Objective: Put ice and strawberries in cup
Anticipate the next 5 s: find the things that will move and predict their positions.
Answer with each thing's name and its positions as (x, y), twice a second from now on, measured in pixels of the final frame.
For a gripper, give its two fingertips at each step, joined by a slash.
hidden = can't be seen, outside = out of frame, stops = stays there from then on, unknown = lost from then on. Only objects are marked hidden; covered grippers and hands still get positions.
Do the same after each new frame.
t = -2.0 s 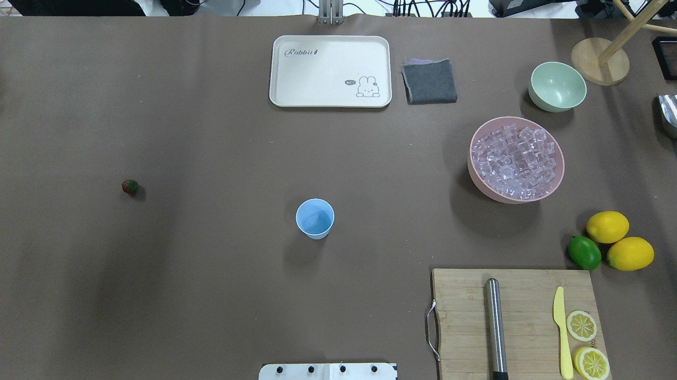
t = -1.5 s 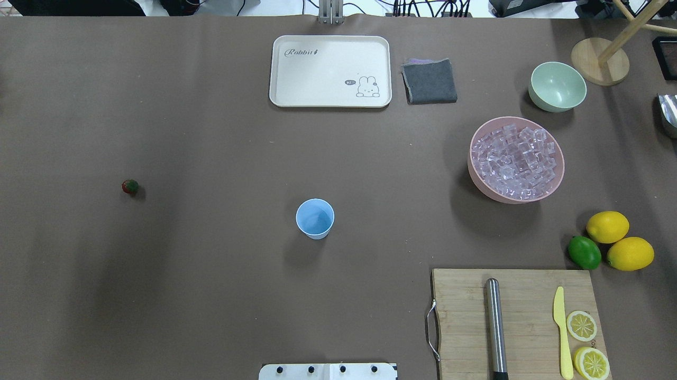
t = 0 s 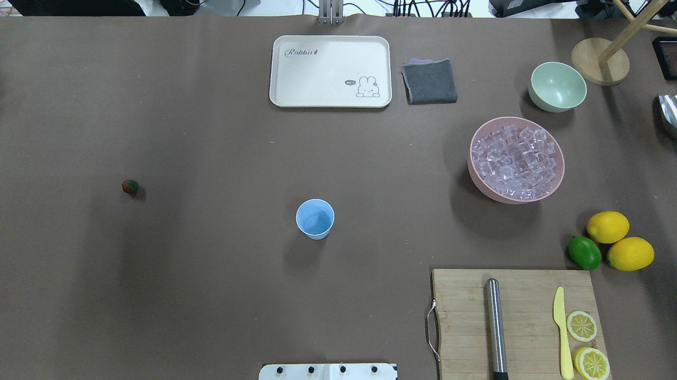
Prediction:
robot's left gripper: outside outside outside/(2, 104) outside/(3, 105) outside/(4, 106) outside/(4, 107) stops
robot's right gripper: outside (636, 120)/(676, 126) (549, 129)/(590, 136) (519, 150)/(558, 155) (514, 171)/(549, 172) (525, 180)/(553, 176) (524, 186)/(549, 181) (533, 185)/(556, 177) (536, 183)/(559, 175) (537, 184)/(555, 176) (540, 181)/(552, 176)

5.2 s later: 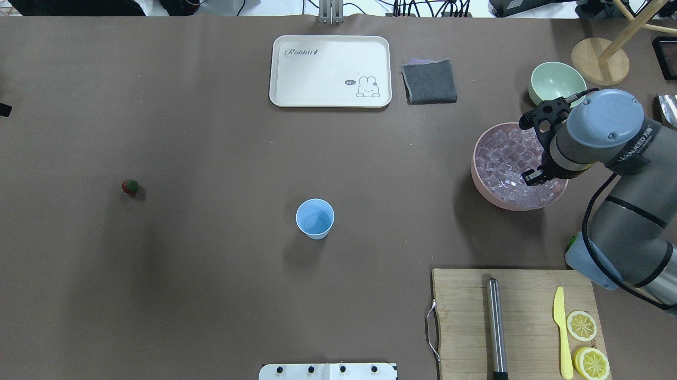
clear ice cube: (536, 183) (532, 170) (502, 148) (433, 160) (370, 175) hidden hidden hidden (313, 223) stops
robot's left gripper: outside/(8, 111) outside/(10, 113) outside/(12, 115) outside/(14, 115) outside/(19, 118) outside/(22, 120) stops
robot's right gripper: (541, 179)/(551, 175) (537, 169)/(548, 165) (502, 149)/(514, 148) (430, 143)/(442, 144) (353, 173)/(364, 176) (314, 195)/(326, 198) (313, 203)/(325, 206) (300, 194)/(339, 203) (348, 163)/(392, 170) (423, 138)/(468, 139) (488, 151)/(531, 146)

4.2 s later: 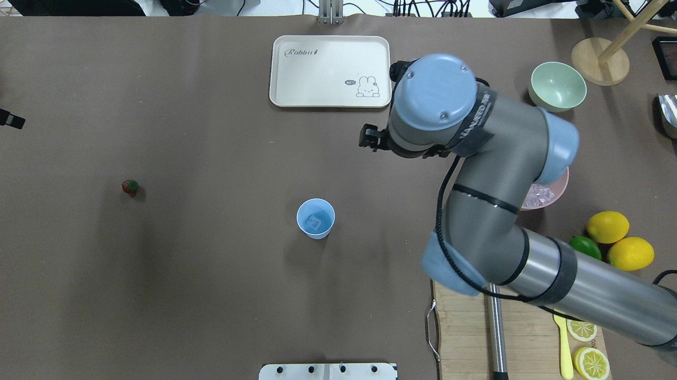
clear ice cube: (545, 194) hidden (545, 194) (545, 194) (545, 194) (545, 194) (545, 194) (545, 194) (545, 194) (545, 191) (540, 162)
robot's left gripper: outside/(21, 123) outside/(21, 123) outside/(20, 123) outside/(20, 123) outside/(23, 125) (0, 115)/(32, 128) (3, 116)/(34, 129) stops
robot's right gripper: (377, 148)/(422, 154) (454, 140)/(499, 139) (507, 159)/(549, 151) (527, 170)/(566, 155) (536, 178)/(560, 166) (535, 185)/(550, 177) (535, 188)/(550, 180) (539, 194)/(554, 185) (539, 196)/(553, 188) (539, 195)/(549, 189) (541, 161)/(551, 157)

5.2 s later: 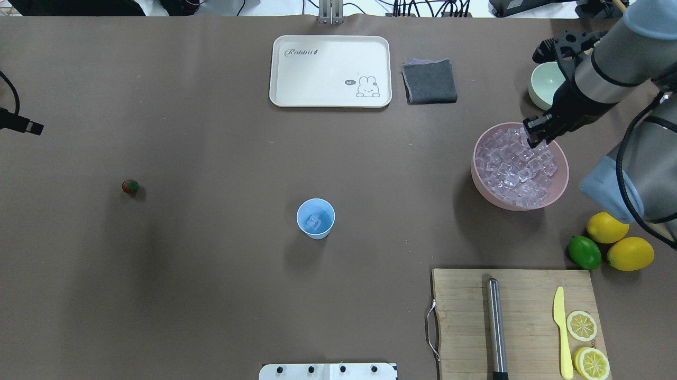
clear ice cube: (536, 145) (443, 151) hidden hidden hidden hidden hidden (322, 223) stops
robot's left gripper: (8, 117)/(39, 129) (15, 119)/(46, 130) (19, 120)/(51, 131) (18, 122)/(50, 133) (18, 124)/(49, 134) (19, 123)/(50, 134) (19, 123)/(50, 134) (19, 123)/(50, 133) (22, 123)/(53, 133) stops
robot's right gripper: (528, 145)/(539, 142) (428, 151)/(440, 152) (349, 199)/(361, 202) (319, 229)/(330, 233) (313, 219)/(323, 222) (311, 213)/(321, 216) (298, 205)/(335, 217) (358, 173)/(403, 183) (449, 152)/(495, 151) (503, 169)/(545, 163) (524, 182)/(553, 177)

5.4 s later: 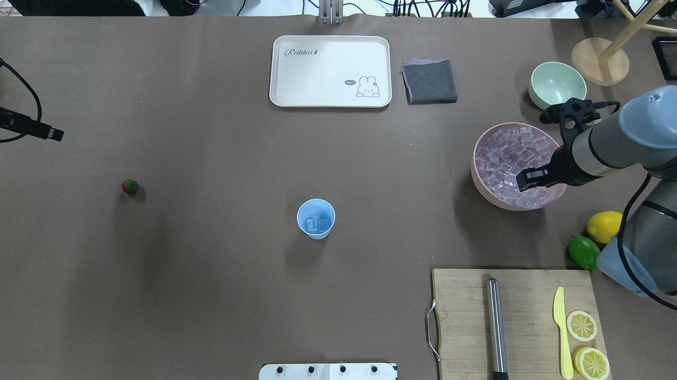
clear ice cube: (520, 201) (520, 201) (520, 201) (520, 204) (519, 198) (518, 193) (474, 169) (370, 188) hidden hidden (315, 223)
robot's left gripper: (29, 124)/(60, 136) (30, 125)/(61, 137) (32, 127)/(63, 138) (40, 131)/(70, 142) stops
robot's right gripper: (521, 187)/(545, 183) (510, 193)/(536, 192) (507, 198)/(530, 198) (509, 202)/(525, 202) (510, 206)/(524, 205) (512, 194)/(523, 194) (465, 166)/(477, 167) (366, 184)/(378, 185) (318, 204)/(329, 205) (313, 213)/(324, 214) (305, 213)/(327, 215)

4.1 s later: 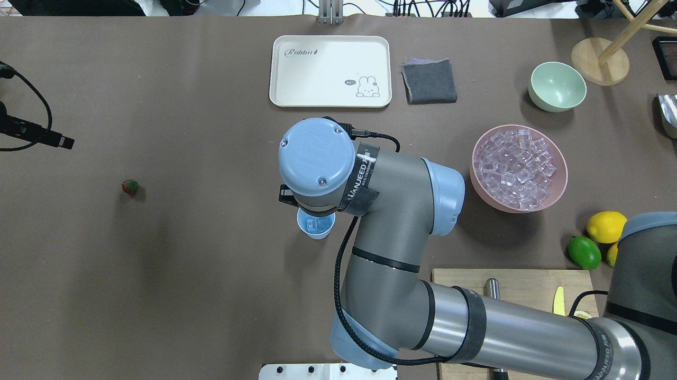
robot's left gripper: (40, 134)/(71, 144) (40, 134)/(70, 144) (40, 134)/(70, 144) (40, 134)/(70, 144) (46, 133)/(79, 139) (87, 158)/(123, 163) (102, 173)/(137, 179) (117, 186)/(148, 193) (123, 188)/(146, 195) (121, 183)/(142, 190) (124, 182)/(140, 188)
robot's right gripper: (317, 206)/(328, 207) (312, 215)/(323, 216) (304, 210)/(332, 212) (368, 164)/(413, 166) (493, 121)/(539, 112) (605, 115)/(649, 102) (664, 126)/outside stops

